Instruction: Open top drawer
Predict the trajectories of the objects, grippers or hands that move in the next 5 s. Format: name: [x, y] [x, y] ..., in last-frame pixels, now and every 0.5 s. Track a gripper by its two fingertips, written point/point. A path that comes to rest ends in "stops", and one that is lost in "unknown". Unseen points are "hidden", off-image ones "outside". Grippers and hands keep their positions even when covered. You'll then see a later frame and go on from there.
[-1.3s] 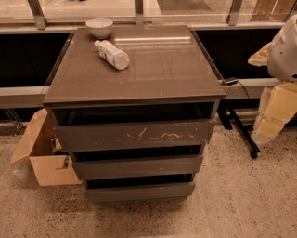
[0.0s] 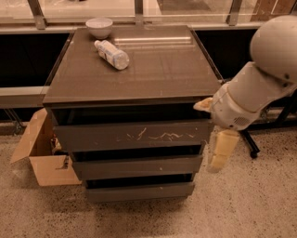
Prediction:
scratched gray drawer: [134, 130] [134, 130] [134, 130] [134, 130] [134, 130] [134, 130] [134, 132] [134, 134] [134, 138] stops
robot gripper with yellow fingers: [194, 107]/[212, 170] [187, 119]/[202, 178] [180, 122]/[193, 177] [175, 118]/[188, 170] [170, 111]/[185, 159] [167, 116]/[177, 155] [166, 120]/[171, 147] [166, 125]/[168, 140] [166, 132]/[169, 145] [165, 133]/[175, 158] [164, 133]/[177, 167]

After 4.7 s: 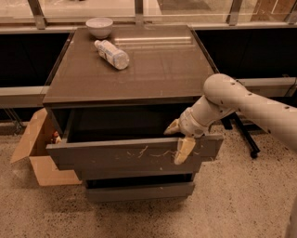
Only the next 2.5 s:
scratched gray drawer: [134, 139] [134, 139] [134, 142] [134, 146] [134, 149] [134, 149]
robot gripper with yellow fingers: [164, 133]/[177, 163] [164, 133]/[177, 170] [164, 142]/[172, 166] [165, 150]/[170, 164] [166, 156]/[171, 170] [166, 155]/[171, 170]

